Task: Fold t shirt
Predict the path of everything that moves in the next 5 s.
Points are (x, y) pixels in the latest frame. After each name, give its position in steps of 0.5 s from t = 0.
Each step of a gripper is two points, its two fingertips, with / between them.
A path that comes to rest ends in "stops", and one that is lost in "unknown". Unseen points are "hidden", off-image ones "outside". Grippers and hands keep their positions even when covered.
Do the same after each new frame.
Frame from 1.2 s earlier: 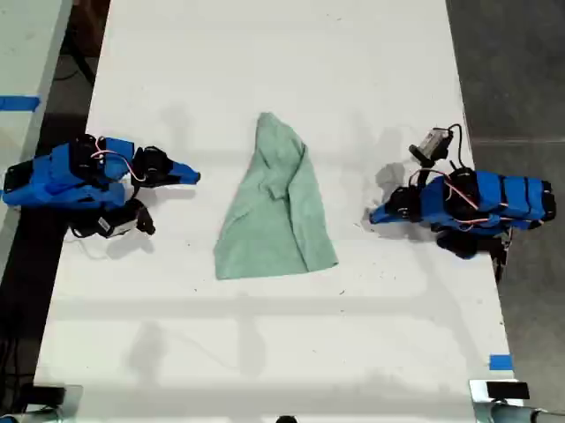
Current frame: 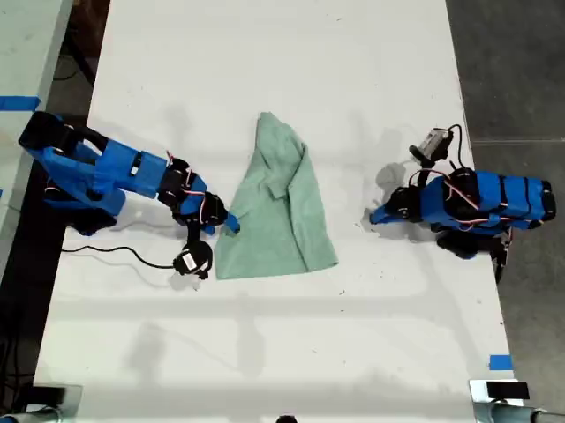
green cloth: (275, 208) (259, 210) (253, 211) (263, 210) (273, 213) (283, 218) (292, 223) (281, 217) (270, 212) (259, 206) (253, 208)
robot's left gripper: (220, 234)/(235, 233) (215, 229)/(216, 229) (215, 219)/(215, 219) (275, 234)/(281, 234) (282, 235)/(292, 234) (300, 248)/(303, 247) (316, 241)/(326, 238) (321, 245)/(328, 243) (303, 242)/(310, 240) (254, 220)/(269, 219) (205, 204)/(205, 204)

